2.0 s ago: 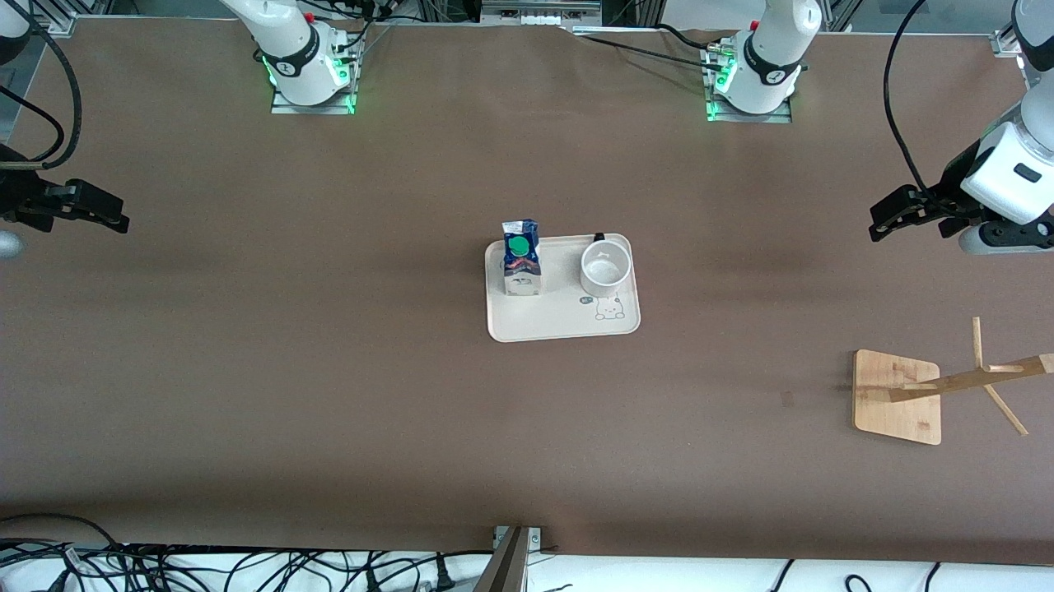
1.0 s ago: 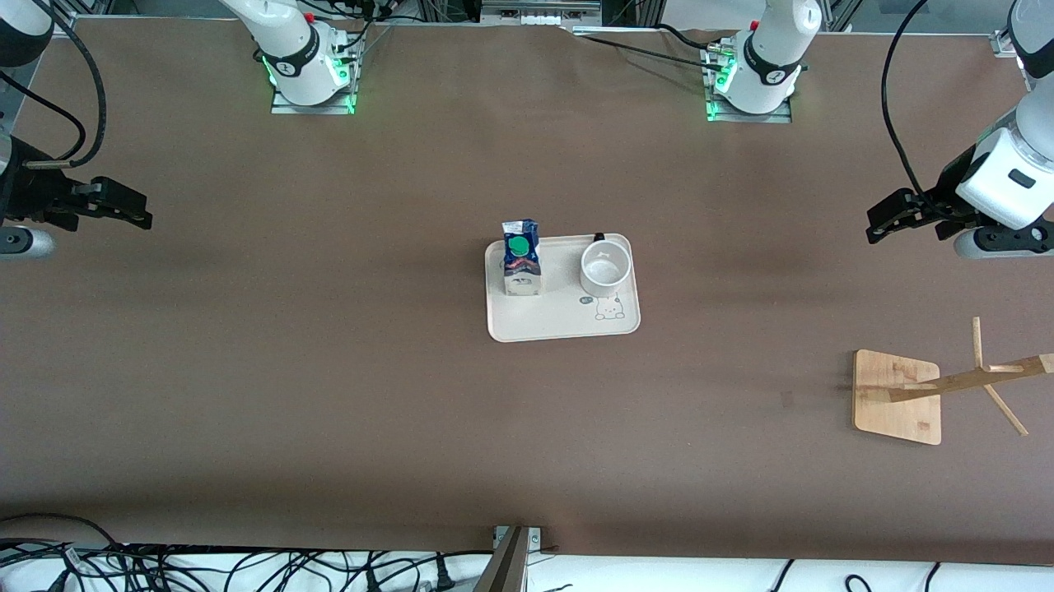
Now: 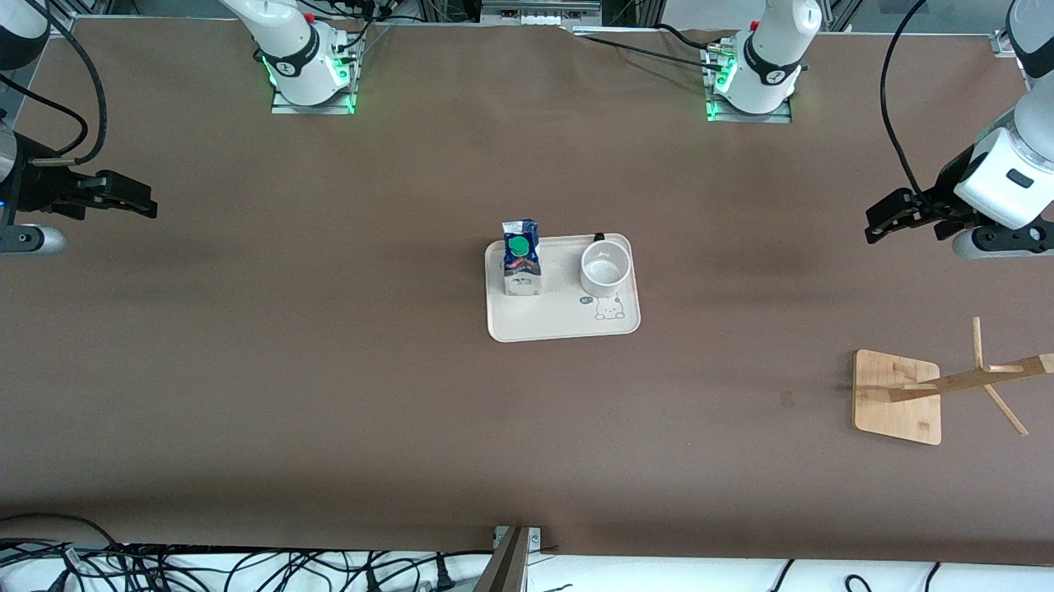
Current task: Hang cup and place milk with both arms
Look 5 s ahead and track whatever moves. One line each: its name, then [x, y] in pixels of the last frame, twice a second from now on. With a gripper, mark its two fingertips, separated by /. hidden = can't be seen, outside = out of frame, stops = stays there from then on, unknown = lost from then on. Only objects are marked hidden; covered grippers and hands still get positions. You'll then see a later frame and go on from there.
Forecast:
robot's left gripper: [870, 237]/[934, 235] [871, 238]/[934, 235] [870, 238]/[934, 235] [871, 239]/[935, 236] [871, 240]/[934, 237] [871, 241]/[934, 238] [873, 243]/[936, 240] [873, 243]/[936, 240] [873, 243]/[937, 240] [882, 228]/[947, 225] [885, 212]/[951, 209]
robot's right gripper: [86, 212]/[152, 211] [88, 213]/[154, 212] [202, 234]/[264, 220] [338, 243]/[396, 240] [407, 255]/[461, 251] [474, 252]/[525, 253] [493, 248]/[542, 247] [491, 249]/[540, 248] [493, 246]/[541, 245] [494, 243]/[541, 242] [502, 245]/[533, 243]

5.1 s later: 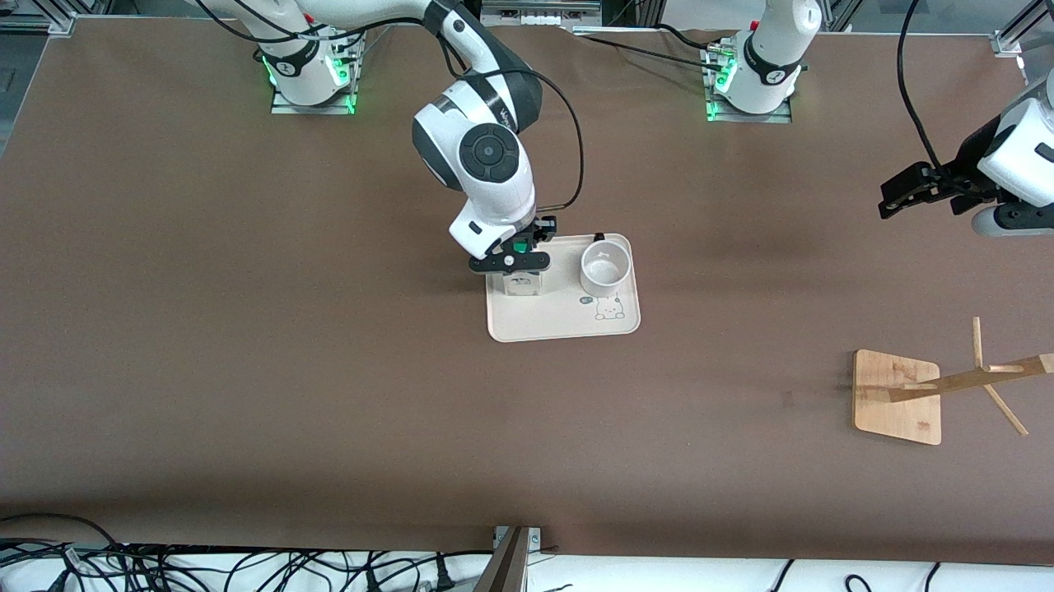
blue and white milk carton: [520, 258] [520, 260] [501, 261] [449, 261] [397, 260] [310, 275] [232, 281] [222, 277] [236, 272] [251, 269] [257, 267]
robot's left gripper: [883, 212]/[950, 209] [880, 212]/[947, 209] [873, 209]/[940, 207] [862, 207]/[929, 206] [784, 214]/[842, 224] [685, 247]/[735, 257] [607, 259]/[653, 270] [591, 257]/[635, 267] [599, 264]/[642, 273] [604, 261]/[644, 268] [617, 265]/[627, 267]
robot's right gripper: [504, 245]/[532, 244] [506, 246]/[531, 244] [504, 243]/[530, 241] [466, 213]/[495, 212] [370, 227]/[403, 226] [273, 249]/[306, 248] [182, 263]/[212, 260] [191, 263]/[219, 260] [208, 255]/[233, 252] [220, 254]/[244, 253] [229, 256]/[252, 255]

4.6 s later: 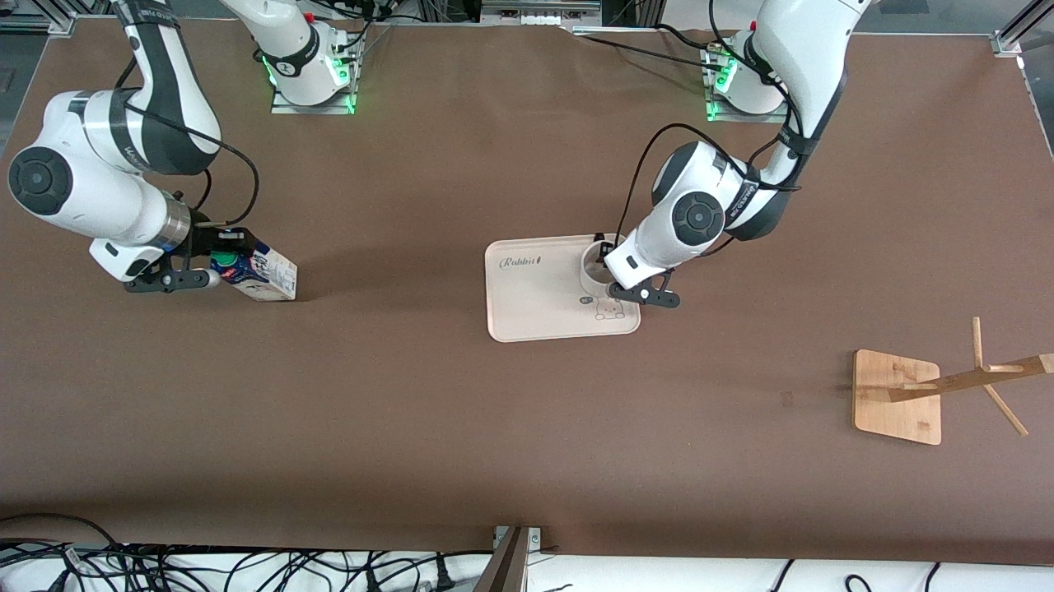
white smiley cup with black handle: [604, 266] [601, 268] [631, 285] [687, 310] [726, 326] [781, 343] [843, 362] [908, 382] [956, 396] [953, 389] [943, 374]
robot's left gripper: [606, 262]/[640, 268] [619, 267]/[624, 267] [634, 280]/[637, 280] [715, 312]/[718, 314] [751, 333]/[754, 335] [798, 352]/[800, 355] [868, 374]/[869, 377] [932, 399]/[933, 403] [979, 411]/[980, 415] [970, 408]/[971, 412] [962, 387]/[962, 390]
robot's right gripper: [224, 254]/[248, 252] [228, 256]/[251, 255] [205, 255]/[249, 254] [150, 250]/[200, 253] [133, 242]/[188, 241] [90, 206]/[152, 205] [97, 197]/[160, 197] [105, 186]/[172, 186] [108, 183]/[175, 183] [111, 180]/[178, 183] [103, 180]/[169, 184]

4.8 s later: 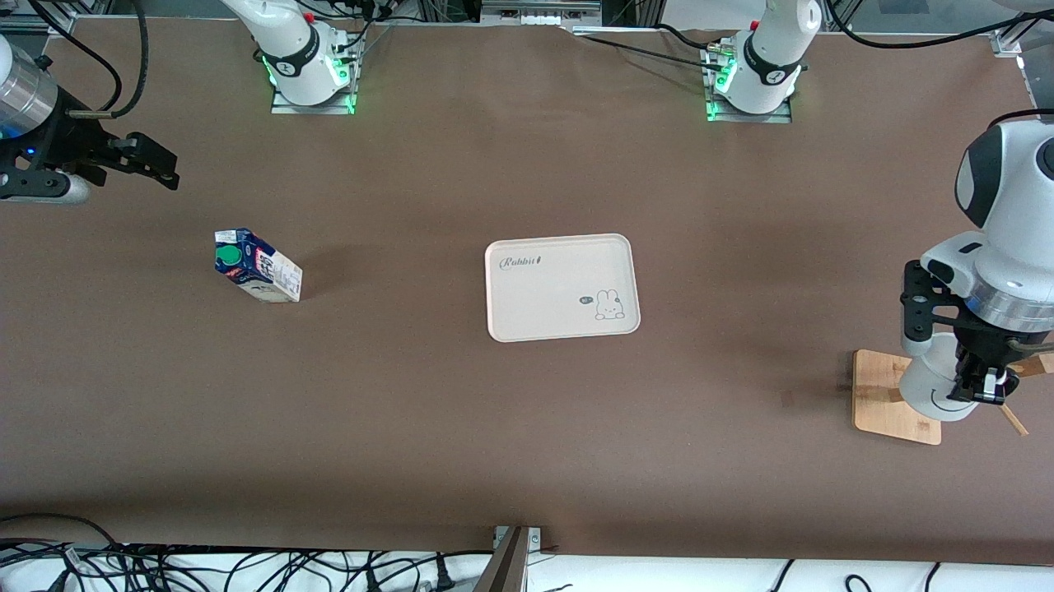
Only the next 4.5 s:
white smiley cup with black handle: [944, 377] [943, 370] [943, 364] [943, 359] [950, 359] [961, 365] [967, 377] [965, 380] [965, 371] [965, 370]
robot's left gripper: [959, 394]/[959, 398] [957, 377]/[957, 380] [954, 375]/[954, 379] [953, 375]/[953, 379] [957, 361]/[957, 369] [966, 336]/[968, 381] [959, 304]/[1002, 359] [936, 256]/[1007, 284] [873, 225]/[934, 231] [838, 223]/[893, 221]
robot's right gripper: [106, 180]/[173, 184] [103, 178]/[168, 186] [104, 178]/[169, 186] [104, 181]/[172, 183] [104, 181]/[172, 183] [105, 181]/[172, 183] [104, 181]/[172, 183] [104, 181]/[171, 183] [101, 180]/[169, 183] [84, 184]/[150, 189]

